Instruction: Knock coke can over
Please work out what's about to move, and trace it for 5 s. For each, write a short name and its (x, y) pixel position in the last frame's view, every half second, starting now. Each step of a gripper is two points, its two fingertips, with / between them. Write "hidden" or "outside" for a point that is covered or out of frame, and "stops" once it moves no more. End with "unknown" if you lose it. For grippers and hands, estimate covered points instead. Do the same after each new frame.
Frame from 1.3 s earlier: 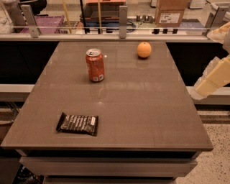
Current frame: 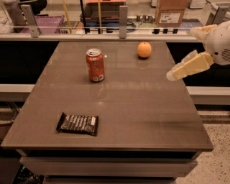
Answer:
robot gripper: (169, 77)/(191, 31) (167, 78)/(189, 31) (157, 79)/(181, 34) (145, 79)/(171, 37) (135, 79)/(159, 40) (127, 77)/(150, 41) (121, 75)/(144, 41) (114, 74)/(136, 41) (107, 75)/(129, 43) (100, 75)/(121, 44) (95, 75)/(114, 47)

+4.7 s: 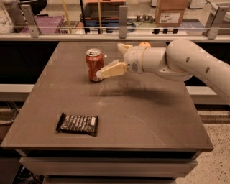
red coke can: (95, 65) (95, 65) (95, 65) (95, 66) (94, 66) (93, 66) (95, 66) (99, 64) (108, 61) (116, 58) (120, 53)
robot gripper: (98, 75)/(118, 45) (93, 75)/(112, 47) (89, 75)/(107, 50) (85, 74)/(102, 52) (85, 72)/(98, 54) (85, 69)/(95, 56) (86, 68)/(96, 55) (91, 66)/(101, 53) (100, 63)/(109, 50) (108, 60)/(116, 47) (111, 56)/(120, 43)

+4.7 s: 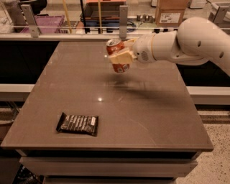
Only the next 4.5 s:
red coke can: (118, 56) (121, 51) (122, 52) (123, 60) (124, 70) (123, 73) (122, 75) stops
robot gripper: (110, 59)/(118, 45) (112, 54)/(120, 42) (113, 55)/(120, 43) (114, 63)/(121, 51) (115, 73)/(121, 61) (114, 79)/(120, 67) (114, 82)/(119, 69) (112, 82)/(118, 69) (112, 82)/(118, 69) (111, 87)/(119, 66)

